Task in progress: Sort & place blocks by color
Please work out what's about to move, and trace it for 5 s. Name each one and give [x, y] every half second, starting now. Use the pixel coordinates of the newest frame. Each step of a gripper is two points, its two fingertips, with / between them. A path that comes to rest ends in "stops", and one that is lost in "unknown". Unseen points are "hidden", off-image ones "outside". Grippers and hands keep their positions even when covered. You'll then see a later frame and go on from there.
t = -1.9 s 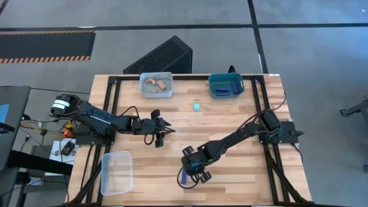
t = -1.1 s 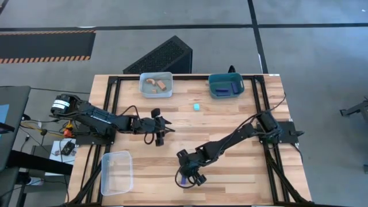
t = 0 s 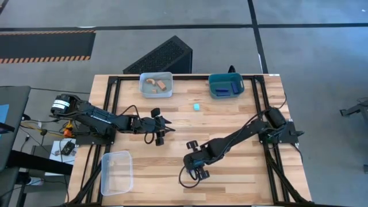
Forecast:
purple rectangular block: [192, 172] [190, 169] [190, 163] [188, 142] [192, 121] [204, 112] [208, 110] [206, 111] [204, 109] [205, 99] [205, 84]
robot's left gripper: [172, 123]/[173, 129] [172, 123]/[173, 129] [172, 123]/[173, 128] [174, 118]/[175, 124] [177, 112]/[179, 117] [188, 98]/[190, 105] [200, 105]/[201, 111] [202, 106]/[203, 111] [202, 108]/[202, 111] [202, 97]/[202, 97] [203, 83]/[203, 84]
robot's right gripper: [190, 165]/[190, 164] [195, 169]/[191, 159] [195, 167]/[193, 162] [194, 141]/[195, 138] [195, 123]/[196, 120] [209, 112]/[211, 110] [210, 112]/[212, 110] [207, 113]/[208, 111] [206, 113]/[208, 111] [203, 118]/[209, 112] [203, 132]/[207, 127]

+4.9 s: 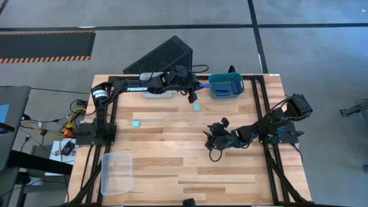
purple rectangular block: [205, 86] [208, 78] [213, 77] [214, 75] [212, 74] [213, 76] [215, 80] [218, 84] [223, 86] stops
robot's left gripper: [201, 85]/[202, 86] [204, 78]/[205, 79] [209, 78]/[209, 78] [211, 75]/[211, 75] [209, 75]/[210, 76] [211, 77]/[211, 77] [212, 77]/[213, 78] [212, 82]/[214, 84] [203, 88]/[204, 91] [180, 101]/[181, 105] [170, 110]/[172, 118]
robot's right gripper: [203, 131]/[207, 126] [204, 131]/[207, 127] [203, 131]/[206, 128] [203, 132]/[206, 128] [204, 132]/[206, 129] [216, 127]/[219, 125] [220, 125]/[223, 123] [222, 125]/[225, 123] [223, 126]/[226, 124] [206, 115]/[210, 110] [193, 109]/[196, 102]

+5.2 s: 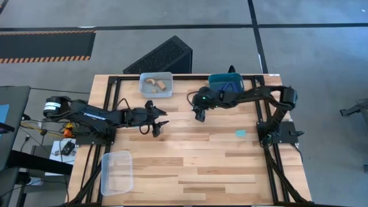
turquoise cube: hidden hidden hidden [178, 126] [176, 132] [175, 133] [175, 136] [174, 138] [164, 140] [155, 143] [130, 162]
robot's left gripper: [167, 113]/[169, 121] [164, 112]/[167, 120] [164, 112]/[167, 120] [169, 118]/[170, 127] [175, 131]/[173, 140] [177, 129]/[176, 137] [177, 133]/[176, 138] [177, 133]/[176, 137] [173, 122]/[174, 126] [161, 134]/[161, 138] [124, 162]/[123, 168]
robot's right gripper: [192, 111]/[193, 103] [197, 112]/[198, 105] [194, 112]/[194, 108] [178, 128]/[177, 125] [176, 134]/[175, 130] [176, 137]/[174, 133] [176, 138]/[175, 134] [176, 138]/[175, 134] [178, 129]/[179, 123] [182, 136]/[184, 129] [169, 150]/[171, 142]

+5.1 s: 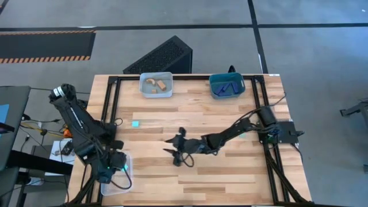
turquoise cube: [124, 167] [118, 165] [113, 163] hidden hidden [113, 160] stops
robot's left gripper: [122, 163]/[120, 169] [116, 160]/[115, 166] [117, 155]/[117, 165] [121, 153]/[120, 162] [123, 150]/[122, 160] [134, 135]/[136, 142] [145, 125]/[146, 132] [136, 111]/[143, 117] [131, 115]/[139, 120] [132, 121]/[139, 127] [134, 126]/[138, 130]
robot's right gripper: [165, 149]/[167, 141] [145, 139]/[147, 131] [137, 129]/[139, 120] [140, 128]/[142, 119] [146, 128]/[148, 119] [168, 129]/[170, 123] [185, 127]/[187, 120] [191, 131]/[193, 123] [193, 134]/[195, 127] [194, 136]/[196, 129] [194, 137]/[197, 130]

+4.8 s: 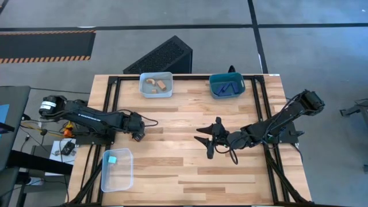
turquoise cube: hidden hidden hidden hidden hidden hidden hidden [122, 159] [123, 162] [124, 167] [124, 168]
robot's left gripper: [133, 126]/[138, 131] [134, 122]/[138, 127] [126, 125]/[134, 132] [125, 129]/[132, 136] [128, 129]/[132, 136] [131, 132]/[133, 135] [136, 128]/[137, 130] [127, 140]/[128, 142] [114, 167]/[114, 169] [126, 155]/[124, 164] [161, 142]/[161, 151]
robot's right gripper: [194, 137]/[197, 130] [194, 137]/[197, 130] [194, 138]/[197, 131] [194, 137]/[196, 130] [194, 137]/[196, 130] [194, 137]/[196, 130] [193, 136]/[196, 129] [193, 135]/[196, 128] [193, 135]/[196, 128] [195, 135]/[198, 128] [229, 135]/[233, 129]

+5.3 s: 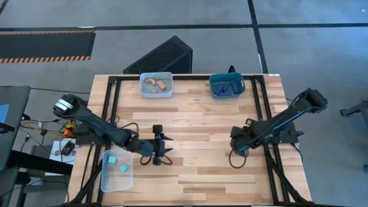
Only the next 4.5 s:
turquoise rectangular block: hidden hidden hidden hidden [191, 142] [186, 146] stops
robot's left gripper: [173, 141]/[173, 148] [179, 139]/[179, 147] [179, 136]/[179, 144] [180, 136]/[181, 144] [184, 134]/[185, 142] [185, 142]/[185, 152] [186, 141]/[186, 148] [186, 138]/[186, 147] [186, 140]/[186, 148] [185, 141]/[185, 145]
robot's right gripper: [241, 141]/[244, 134] [242, 136]/[245, 128] [241, 135]/[243, 130] [214, 137]/[215, 133] [189, 146]/[189, 141] [184, 149]/[184, 144] stops

